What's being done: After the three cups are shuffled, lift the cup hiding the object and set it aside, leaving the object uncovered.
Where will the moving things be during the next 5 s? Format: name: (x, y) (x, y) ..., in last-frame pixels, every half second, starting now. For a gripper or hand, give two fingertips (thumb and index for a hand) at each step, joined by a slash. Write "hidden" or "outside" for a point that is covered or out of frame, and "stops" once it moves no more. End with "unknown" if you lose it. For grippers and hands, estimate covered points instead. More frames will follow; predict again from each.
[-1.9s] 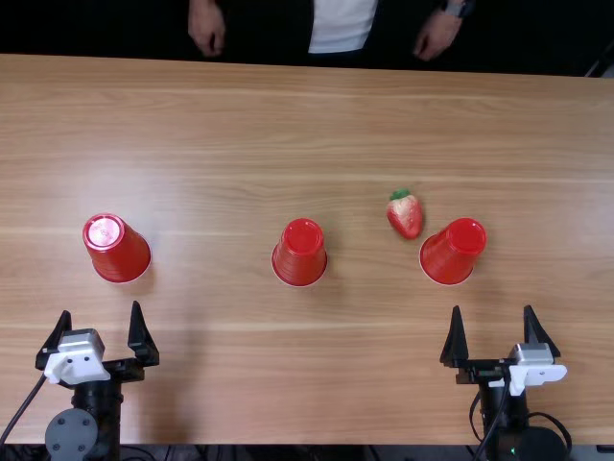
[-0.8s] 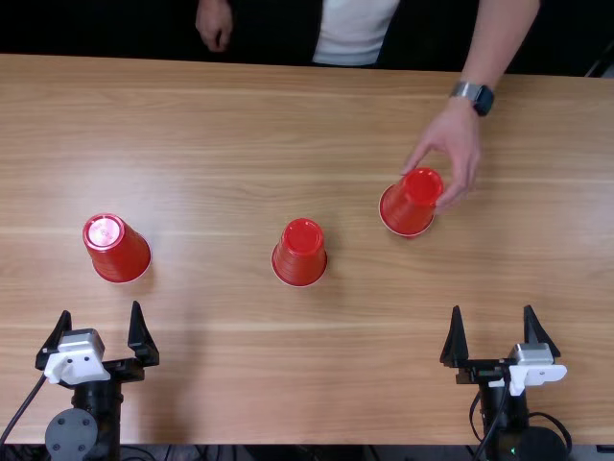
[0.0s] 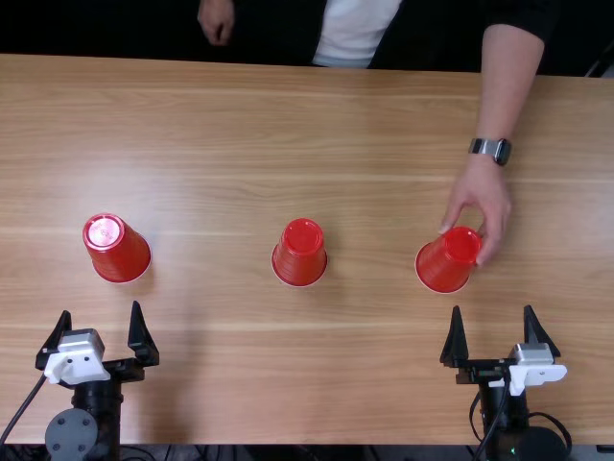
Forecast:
red plastic cup: (447, 259) (448, 259) (448, 259) (412, 260) (353, 260) (294, 261) stops
red plastic cup: (299, 253) (299, 253) (299, 253) (329, 254) (378, 255) (428, 257) (382, 238) (330, 217) (278, 196) (171, 233) (144, 246)
red plastic cup: (117, 249) (117, 249) (117, 249) (117, 249) (117, 249) (117, 249) (177, 277) (242, 306) (306, 336) (431, 283) (453, 257)
hand on the left: (224, 40)/(216, 43) (222, 53)/(211, 55) (255, 103)/(251, 131) (304, 149)/(311, 188) (353, 180)/(370, 213) (402, 212)/(430, 238) (362, 237)/(390, 265) (316, 262)/(343, 292) (270, 287)/(296, 320) (396, 248)/(430, 267) (393, 186)/(430, 188)
hand on the right: (442, 230)/(480, 263) (427, 102)/(455, 123) (443, 95)/(459, 119) (418, 152)/(438, 179) (355, 188)/(371, 209) (291, 223)/(304, 238) (284, 208)/(295, 223) (282, 190)/(291, 204) (279, 171)/(287, 185) (168, 189)/(155, 204) (183, 167)/(166, 181)

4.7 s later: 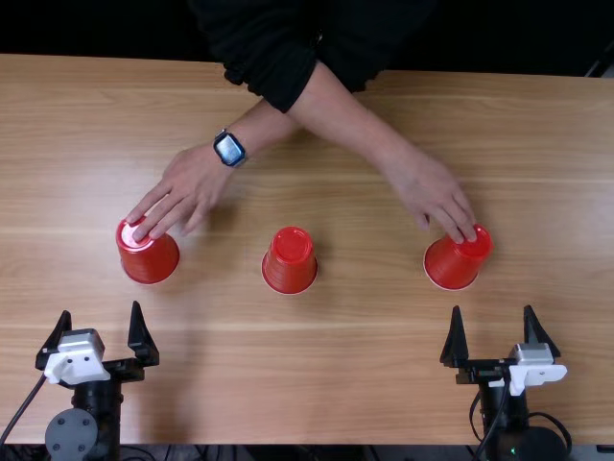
hand on the left: (425, 229)/(459, 240) (357, 146)/(393, 143) (173, 27)/(165, 36) (219, 40)/(209, 36) (234, 22)/(228, 16) (218, 38)/(210, 30) (219, 40)/(210, 33) (220, 38)/(212, 35) (222, 35)/(214, 37) (225, 35)/(215, 41) (225, 38)/(216, 44)
hand on the right: (144, 206)/(129, 222) (227, 131)/(211, 142) (443, 30)/(452, 21) (445, 56)/(454, 60) (455, 56)/(461, 61) (424, 45)/(431, 50) (425, 46)/(433, 51) (425, 48)/(432, 52) stops
robot's left gripper: (71, 310)/(136, 302) (71, 310)/(136, 302) (71, 310)/(136, 302) (71, 310)/(137, 302) (45, 287)/(124, 283) (27, 278)/(111, 273) (18, 273)/(105, 270) (25, 280)/(109, 279) (27, 279)/(111, 279) stops
robot's right gripper: (457, 306)/(526, 304) (457, 306)/(526, 304) (457, 306)/(526, 304) (457, 306)/(526, 304) (477, 285)/(551, 283) (487, 264)/(564, 262) (432, 268)/(503, 252) (375, 274)/(436, 247) (315, 263)/(370, 229) (275, 252)/(326, 217) (270, 261)/(317, 228)

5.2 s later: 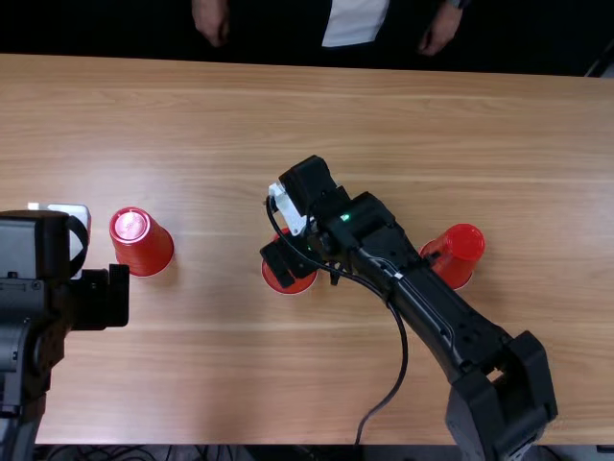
red plastic cup: (290, 261) (284, 263) (285, 263) (311, 277) (338, 291) (357, 302) (348, 304) (340, 306) stops
robot's left gripper: (30, 279)/(113, 278) (32, 282)/(114, 282) (32, 286)/(114, 285) (29, 290)/(112, 290) (29, 300)/(111, 300) (28, 301)/(111, 300) (26, 303)/(109, 302) (27, 304)/(110, 303) (33, 310)/(113, 309) (37, 329)/(116, 326) (47, 359)/(121, 350)
robot's right gripper: (269, 264)/(316, 232) (265, 271)/(301, 244) (270, 269)/(297, 248) (282, 254)/(314, 232) (352, 303)/(386, 285) (350, 312)/(382, 295) (343, 319)/(385, 296) (344, 311)/(395, 286) (406, 292)/(469, 278) (447, 326)/(516, 319) (456, 370)/(525, 365)

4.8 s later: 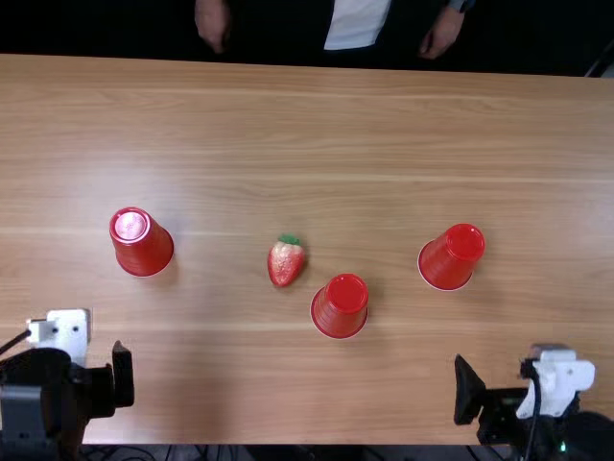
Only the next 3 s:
hand on the left: (225, 45)/(218, 52) (225, 44)/(219, 51) (225, 44)/(218, 51) (225, 45)/(219, 52) (227, 45)/(221, 52) (233, 47)/(225, 50) (240, 50)/(231, 47)
hand on the right: (422, 53)/(429, 58) (424, 52)/(431, 57) (421, 50)/(428, 55) (422, 51)/(429, 55) (424, 51)/(431, 56) (430, 55)/(437, 59) (437, 61)/(445, 66)
robot's left gripper: (40, 349)/(118, 343) (48, 364)/(121, 353) (50, 339)/(123, 330) (87, 308)/(154, 309) (93, 305)/(158, 307) stops
robot's right gripper: (457, 355)/(527, 351) (457, 382)/(526, 380) (471, 357)/(544, 355) (474, 311)/(548, 308) (453, 306)/(519, 304) stops

